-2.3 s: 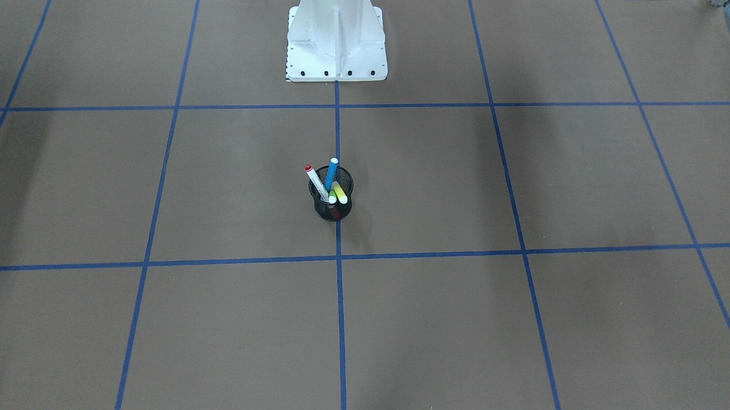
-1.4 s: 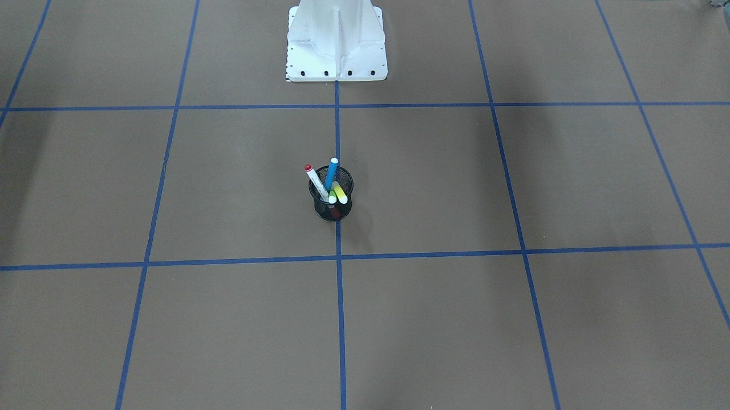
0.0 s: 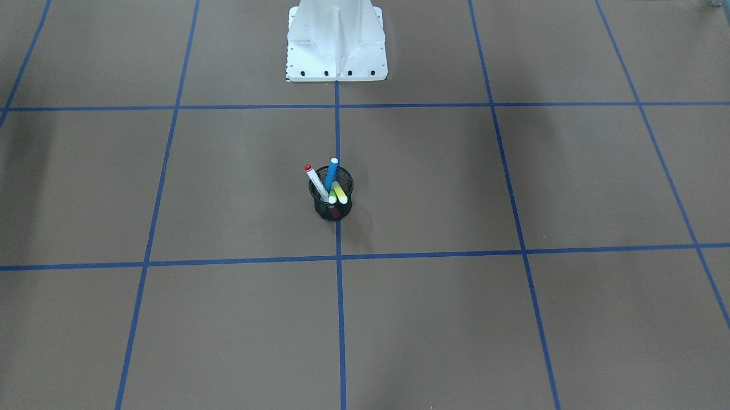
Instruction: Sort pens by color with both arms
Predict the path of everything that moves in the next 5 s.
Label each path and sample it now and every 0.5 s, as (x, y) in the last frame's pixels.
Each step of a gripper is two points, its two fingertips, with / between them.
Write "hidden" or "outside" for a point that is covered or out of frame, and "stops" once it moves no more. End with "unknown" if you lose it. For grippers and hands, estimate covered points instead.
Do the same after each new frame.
robot's left gripper: outside outside outside/(725, 151) outside/(688, 172) (722, 187)/(673, 180) stops
robot's right gripper: outside outside (31, 199)/outside (151, 186)/(99, 197) (250, 159)/(203, 157) (326, 158)/(280, 150) (352, 153)/(310, 144) (353, 162)/(318, 155) (348, 163)/(322, 158) stops

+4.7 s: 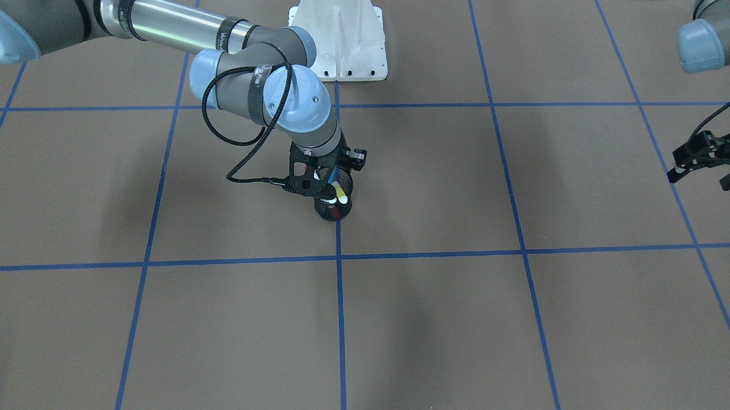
blue pen: (328, 183) (329, 184) (329, 184) (330, 184) (330, 183) (330, 183) (329, 181) (326, 170) (327, 141) (317, 166) (304, 207)
robot's right gripper: (348, 168)/(324, 164) (347, 167)/(323, 163) (342, 168)/(324, 165) (342, 166)/(327, 163) (343, 164)/(327, 162) (342, 163)/(329, 161) (337, 162)/(330, 161) (335, 145)/(326, 144) (334, 112)/(326, 112) (332, 100)/(323, 100) (311, 176)/(301, 177)

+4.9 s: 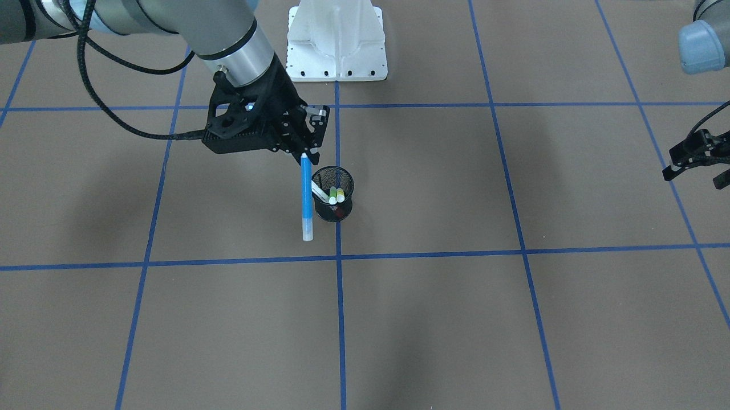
blue pen: (307, 197) (289, 270) (271, 343) (271, 360) stops
robot's left gripper: (714, 185)/(667, 177) (714, 187)/(667, 179) (714, 188)/(667, 181) (715, 190)/(668, 183) (715, 195)/(667, 187) (716, 204)/(667, 196) (697, 219)/(648, 213) (590, 215)/(543, 210) (470, 181)/(425, 181) (406, 161)/(365, 171) (374, 163)/(334, 170)
robot's right gripper: (315, 162)/(305, 163) (282, 278)/(272, 279) (280, 324)/(270, 325) (282, 323)/(272, 324) (279, 328)/(270, 329) (289, 326)/(265, 330) (301, 323)/(252, 333) (265, 312)/(212, 316) (225, 299)/(173, 295) (208, 286)/(157, 281) (205, 284)/(154, 280)

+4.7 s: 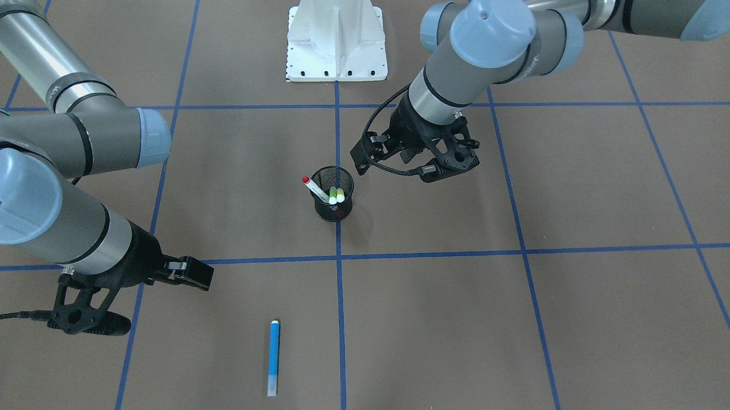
robot's left gripper: (393, 160)/(352, 170) (368, 167)/(329, 173) (353, 172)/(316, 179) (337, 179)/(306, 195) (321, 183)/(294, 206) (323, 176)/(298, 202) (324, 173)/(304, 203) (315, 168)/(298, 194) (312, 169)/(297, 190) (311, 171)/(299, 189) (307, 176)/(302, 184)

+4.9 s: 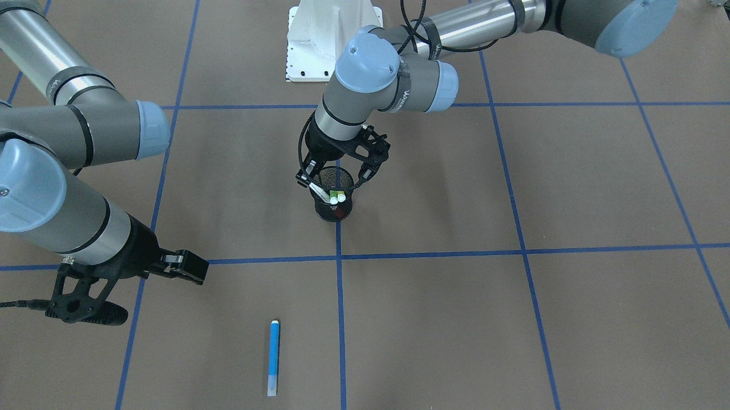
white marker with red cap: (324, 197) (321, 176) (318, 156) (315, 135) (329, 183) (346, 238) (345, 283) (336, 323) (329, 340) (324, 345) (324, 347)
robot's left gripper: (308, 176)/(302, 185) (305, 169)/(301, 175) (302, 141)/(298, 147) (298, 104)/(294, 110) (315, 112)/(307, 116) (339, 179)/(329, 180) (344, 264)/(334, 265) (335, 298)/(324, 298) (330, 305)/(321, 305) (326, 313)/(317, 314) (322, 317)/(313, 317)

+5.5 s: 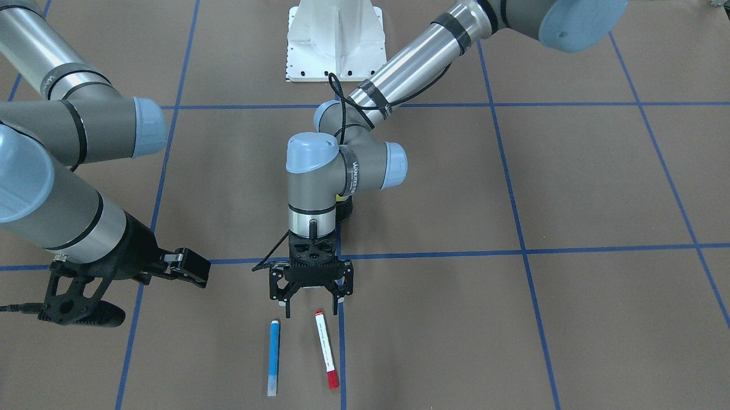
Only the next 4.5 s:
robot's left gripper: (329, 314)/(295, 316) (330, 317)/(281, 318) (369, 345)/(318, 345) (434, 361)/(383, 363) (497, 352)/(449, 354) (504, 347)/(457, 349) stops
robot's right gripper: (204, 282)/(152, 280) (204, 283)/(152, 281) (212, 276)/(159, 276) (237, 247)/(188, 249) (271, 211)/(229, 223) (299, 187)/(262, 206) (312, 182)/(283, 199) (322, 179)/(296, 194) (320, 182)/(302, 193) (321, 184)/(304, 195)

